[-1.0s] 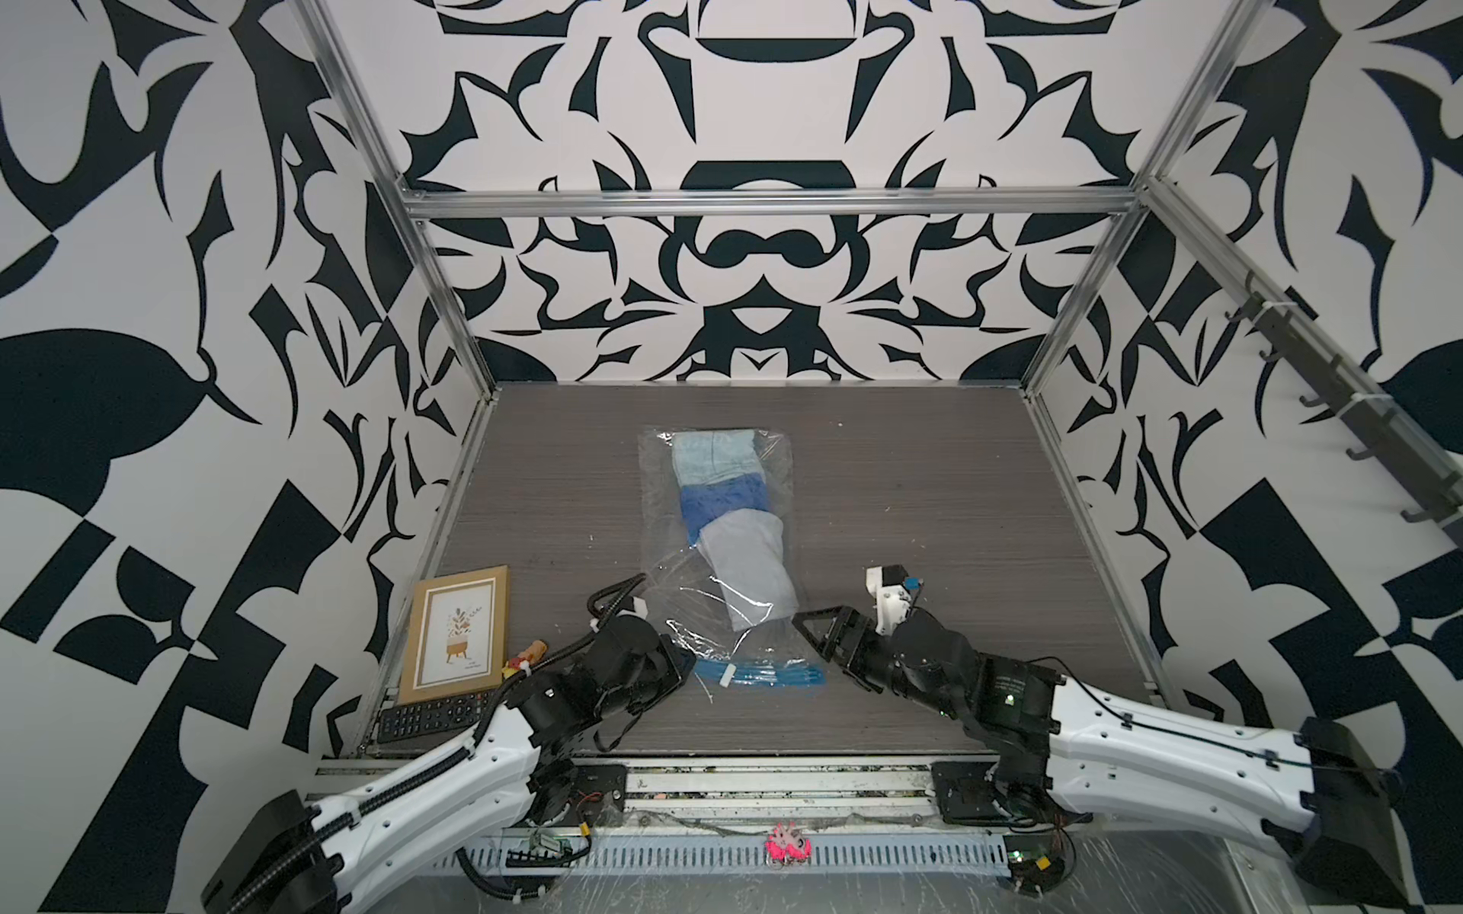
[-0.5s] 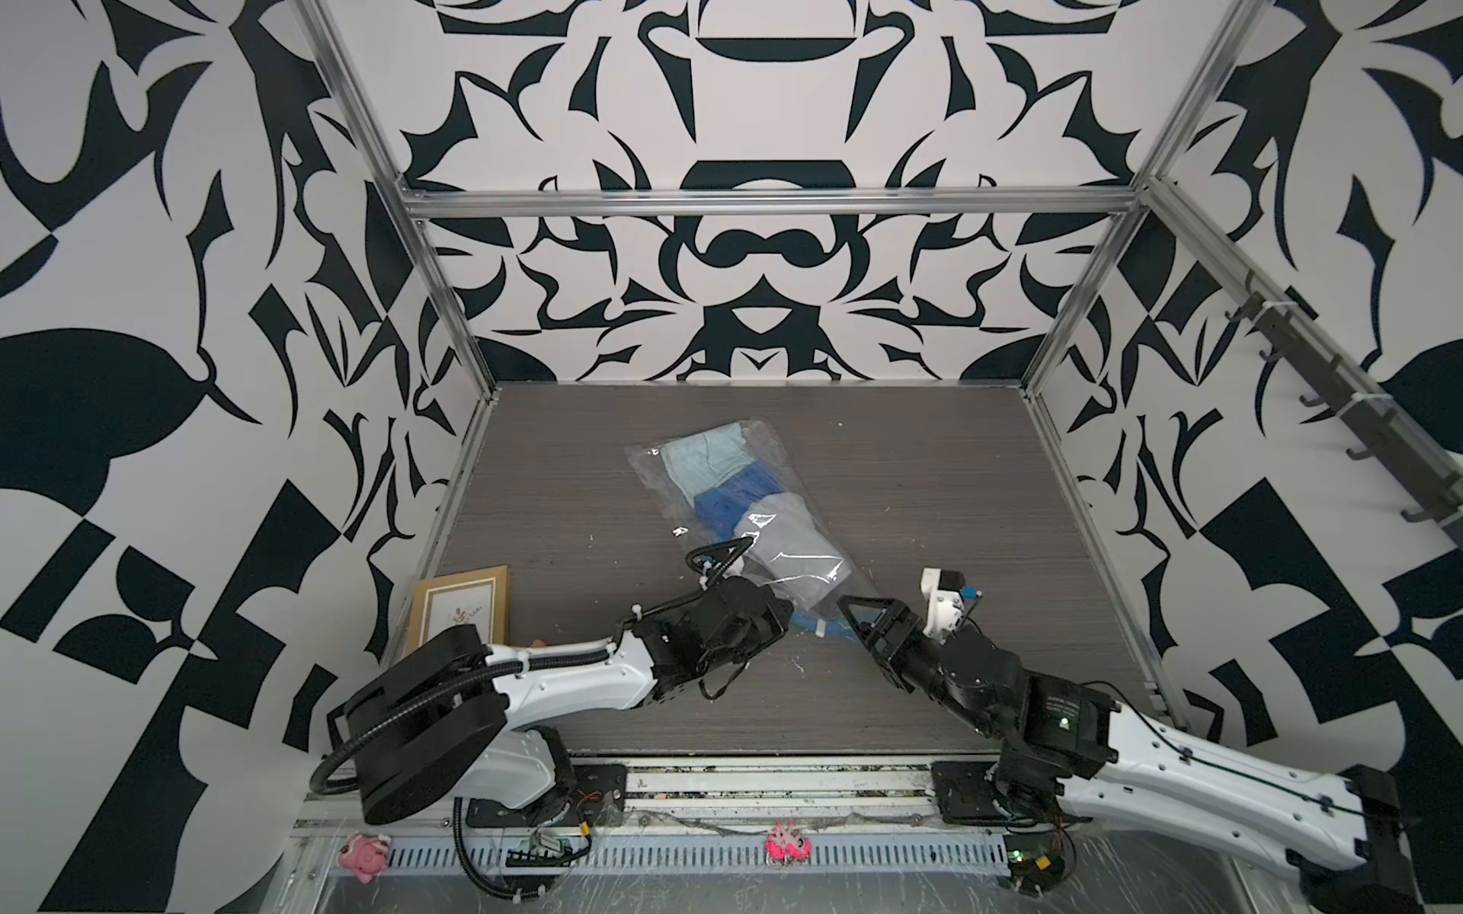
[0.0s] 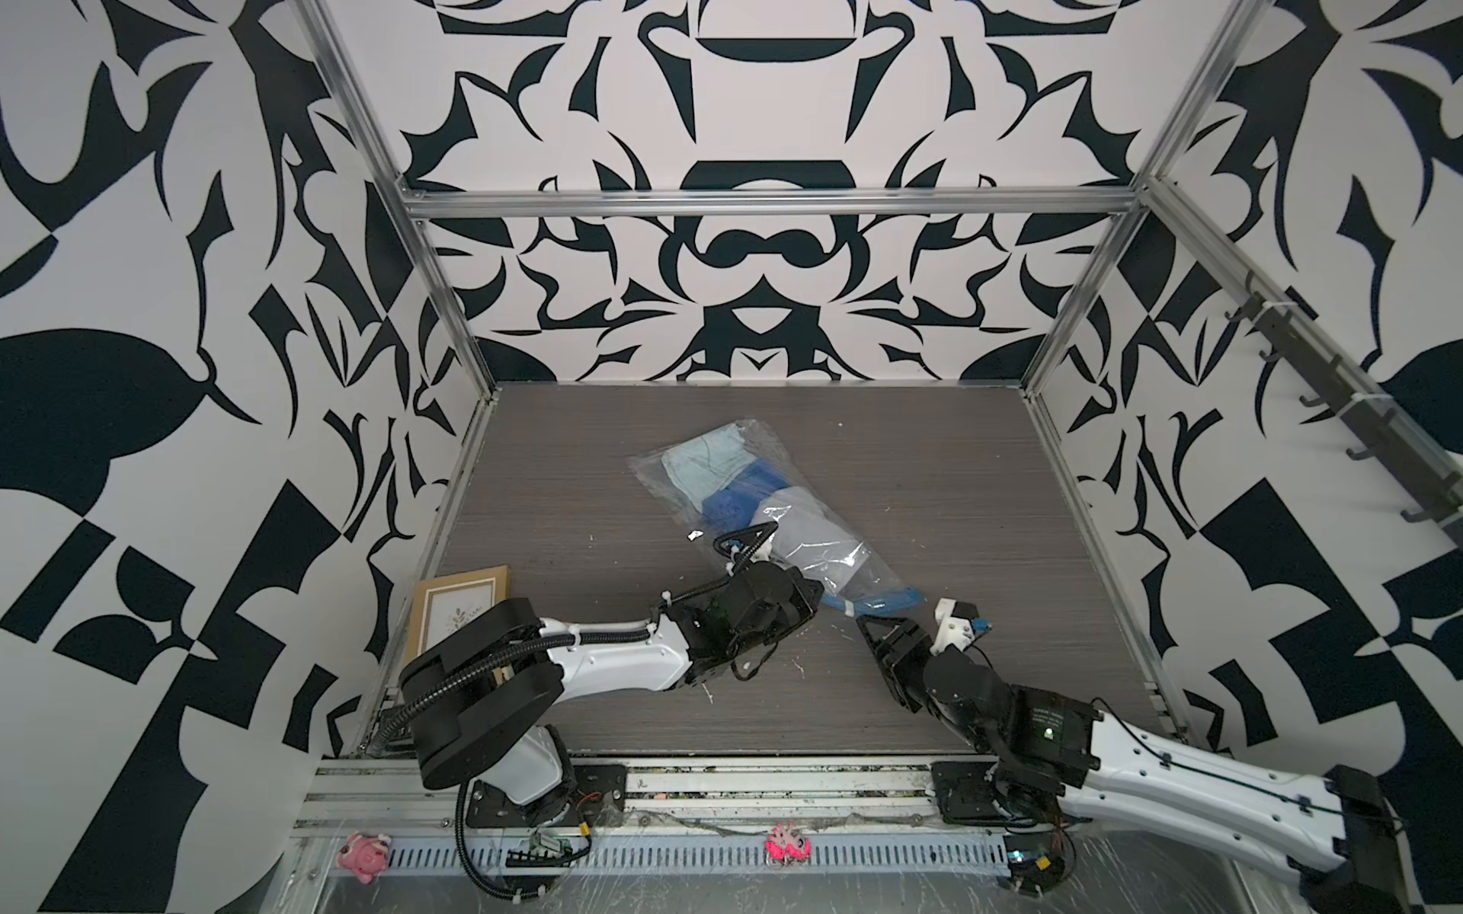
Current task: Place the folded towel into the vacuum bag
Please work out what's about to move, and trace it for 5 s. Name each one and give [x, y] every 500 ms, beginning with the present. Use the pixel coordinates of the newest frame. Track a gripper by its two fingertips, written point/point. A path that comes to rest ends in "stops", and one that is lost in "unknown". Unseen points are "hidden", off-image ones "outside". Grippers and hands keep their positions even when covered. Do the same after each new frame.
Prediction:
clear vacuum bag with blue zip: [770, 523] [770, 523] [770, 523] [770, 523] [770, 523] [770, 523] [768, 521] [764, 521] [754, 521] [741, 521] [733, 522]
pale grey folded towel: [807, 537] [807, 537] [807, 537] [807, 537] [807, 537] [807, 537] [805, 537] [802, 537] [795, 539] [782, 542] [773, 543]
robot's left gripper: [821, 588]/[822, 588] [823, 591]/[823, 590] [821, 592]/[822, 592] [822, 592]/[823, 592] [822, 593]/[823, 592] [821, 594]/[822, 593] [812, 598]/[812, 597] [802, 596]/[802, 596] [786, 595]/[787, 594] [762, 596]/[762, 596] [745, 602]/[746, 601]
robot's right gripper: [856, 624]/[867, 651] [844, 611]/[849, 636] [843, 603]/[844, 623] [849, 605]/[849, 620] [841, 607]/[841, 619] [841, 609]/[841, 613] [840, 604]/[839, 608] [838, 601]/[838, 605] [837, 597]/[837, 601] [843, 598]/[843, 601] [849, 602]/[849, 605]

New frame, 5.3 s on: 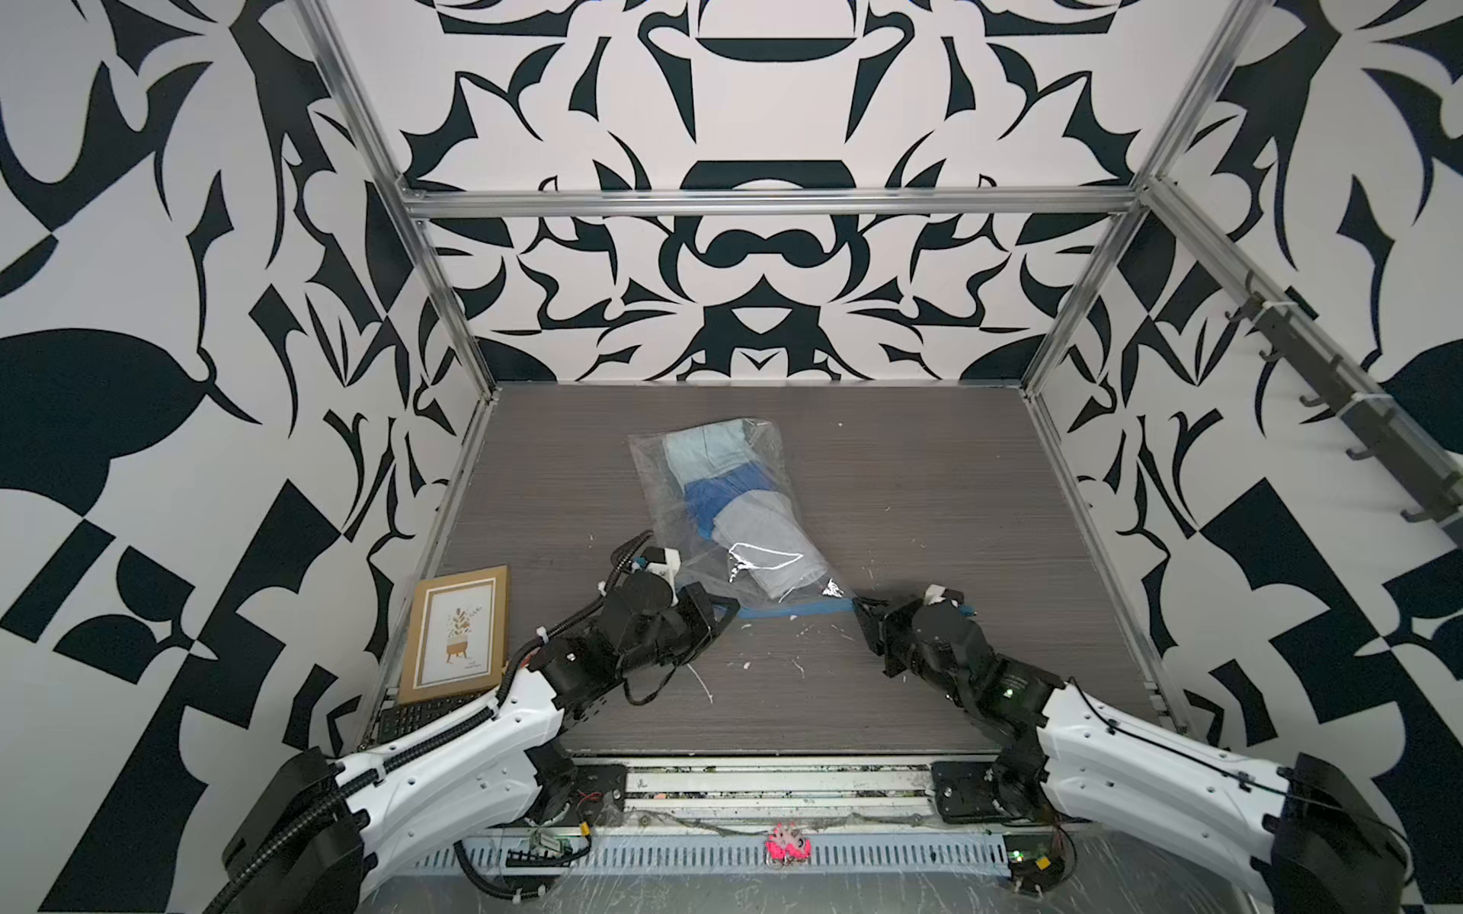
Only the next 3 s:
robot's left gripper: [735, 605]/[735, 604] [729, 610]/[733, 605] [662, 649]/[709, 616] [515, 538]/[580, 510] [510, 570]/[561, 541] [575, 515]/[625, 517] [574, 509]/[625, 514]
robot's right gripper: [857, 603]/[857, 607] [855, 600]/[856, 606] [869, 581]/[893, 609] [957, 511]/[1001, 531] [968, 551]/[1028, 568] [944, 534]/[1000, 544] [932, 525]/[988, 531]

